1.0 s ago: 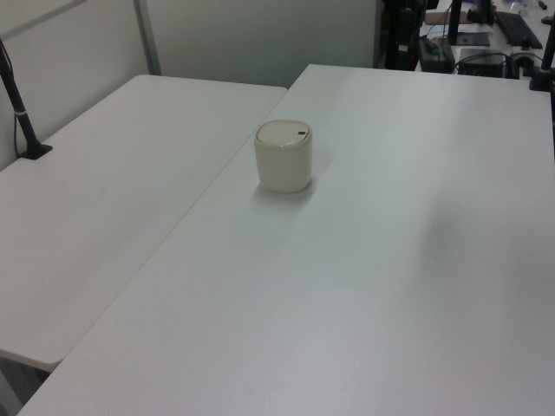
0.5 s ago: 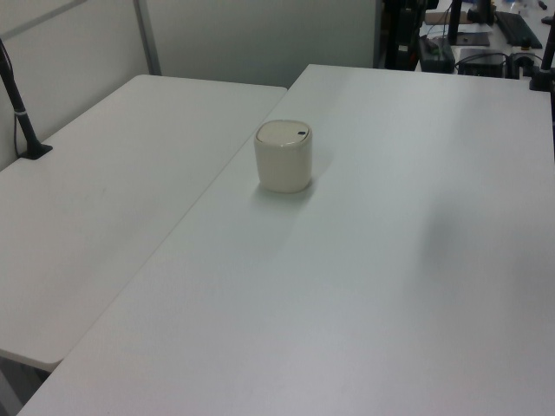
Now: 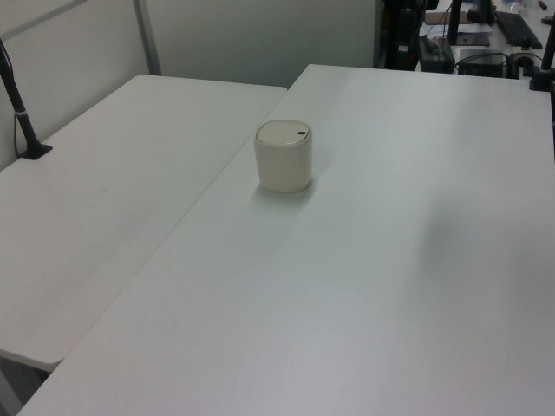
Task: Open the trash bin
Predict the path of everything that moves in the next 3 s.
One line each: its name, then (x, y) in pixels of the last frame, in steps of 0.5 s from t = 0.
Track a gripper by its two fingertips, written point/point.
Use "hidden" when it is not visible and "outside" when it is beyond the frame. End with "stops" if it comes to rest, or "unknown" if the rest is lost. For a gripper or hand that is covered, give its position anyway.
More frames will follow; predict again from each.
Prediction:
gripper: (410, 48)/(401, 63) (405, 52)/(402, 67) (367, 63)/(366, 70) (319, 87)/(319, 87) (300, 123)/(300, 124) (301, 131)/(300, 131) (317, 90)/(316, 90)

